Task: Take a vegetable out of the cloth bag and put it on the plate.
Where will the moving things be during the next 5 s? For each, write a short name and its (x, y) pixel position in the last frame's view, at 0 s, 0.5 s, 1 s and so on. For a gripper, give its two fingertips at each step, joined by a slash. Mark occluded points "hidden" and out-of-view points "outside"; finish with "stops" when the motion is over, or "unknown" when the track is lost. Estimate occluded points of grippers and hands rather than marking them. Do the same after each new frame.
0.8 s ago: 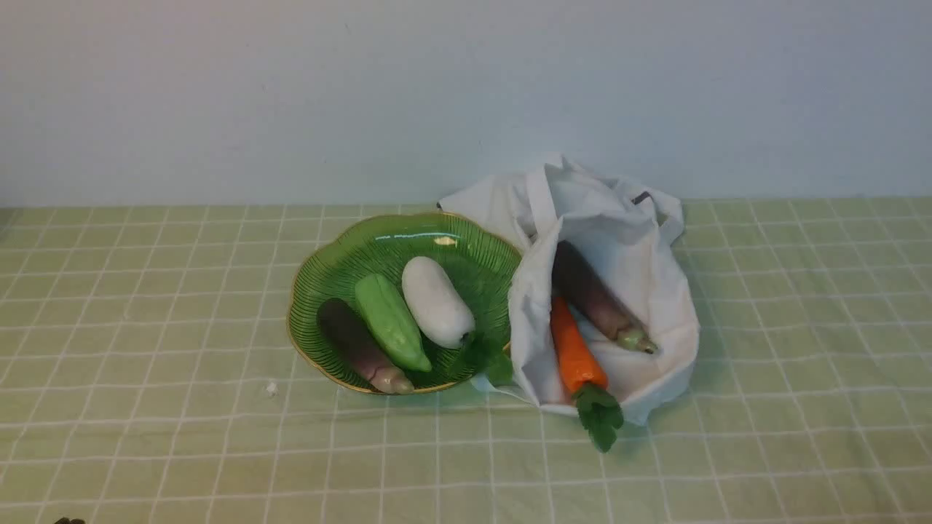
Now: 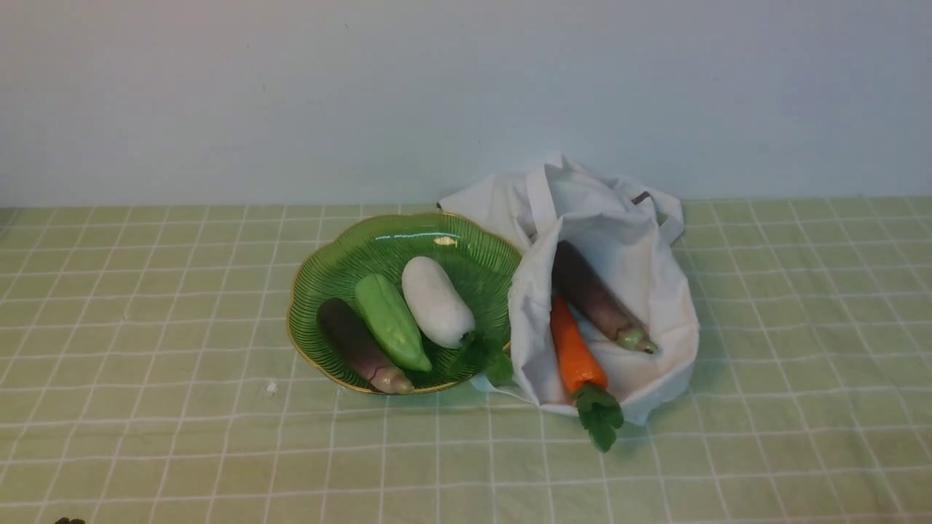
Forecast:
purple eggplant with green stem: (599, 297) (599, 297) (599, 297) (599, 297) (599, 297) (599, 297) (599, 297) (601, 297) (626, 268) (569, 219) (449, 237)
robot's right gripper: outside outside outside outside (821, 449)/(821, 449) (634, 356)/(635, 356) (602, 310)/(627, 302) (592, 331)/(623, 317) (634, 307)/(663, 293) (550, 275)/(585, 266) (428, 255)/(460, 250)

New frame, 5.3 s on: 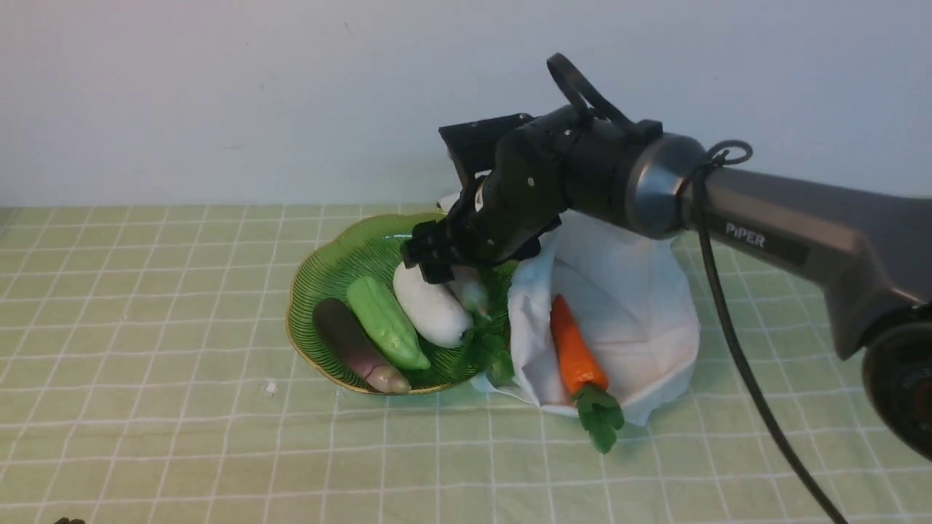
robot's right gripper: (429, 270)/(483, 255) (446, 97)/(495, 75) outside outside outside outside outside outside stops

